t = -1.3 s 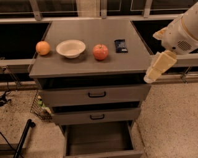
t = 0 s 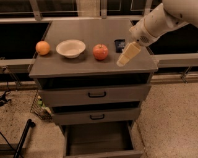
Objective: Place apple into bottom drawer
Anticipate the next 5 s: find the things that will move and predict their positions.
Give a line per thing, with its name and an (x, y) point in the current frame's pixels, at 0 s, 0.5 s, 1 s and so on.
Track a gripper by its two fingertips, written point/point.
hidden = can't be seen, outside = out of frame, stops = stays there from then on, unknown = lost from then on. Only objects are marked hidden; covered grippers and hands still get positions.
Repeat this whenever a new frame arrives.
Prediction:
robot gripper: (129, 30)/(119, 64) (128, 32)/(116, 64) (127, 34)/(113, 64) (122, 35)/(108, 62) (117, 35)/(103, 61) (111, 37)/(98, 61) (108, 39)/(95, 63) (103, 42)/(93, 63) (98, 47)/(93, 59) (98, 46)/(94, 59) (99, 45)/(94, 58)

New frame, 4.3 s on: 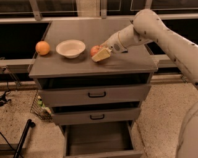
red apple: (98, 53) (98, 51) (101, 48) (108, 57) (112, 71) (113, 79) (112, 92) (112, 95) (112, 105) (113, 114) (112, 123)
robot gripper: (98, 47)/(93, 59) (99, 45)/(94, 58) (101, 41)/(96, 56) (108, 48)/(103, 67) (112, 61)/(107, 81) (112, 70)/(107, 90) (111, 82)/(107, 102) (111, 85)/(107, 105) (112, 95)/(107, 114) (112, 104)/(108, 124) (111, 113)/(108, 132)

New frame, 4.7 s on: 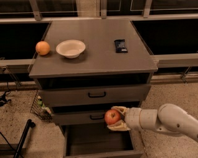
red apple: (113, 117) (112, 125) (111, 134) (110, 137) (109, 139) (106, 143) (104, 145) (103, 145) (101, 145) (100, 144) (99, 142)
robot gripper: (112, 108)/(108, 127) (111, 116)/(108, 135) (110, 124)/(107, 143) (109, 127)/(106, 145) (108, 131)/(105, 148) (106, 134)/(103, 151) (104, 136)/(101, 153) (102, 137)/(100, 153) (100, 137)/(99, 153) (98, 137)/(97, 151) (97, 135)/(96, 149)

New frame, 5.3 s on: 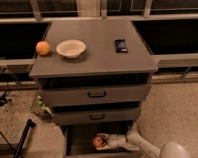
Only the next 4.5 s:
robot gripper: (97, 135)/(96, 148) (96, 134)/(96, 148) (96, 135)/(95, 148) (95, 136)/(95, 149) (95, 136)/(95, 149) (95, 136)/(94, 149) (94, 134)/(94, 147) (94, 134)/(94, 147) (94, 134)/(94, 147) (97, 130)/(97, 151)

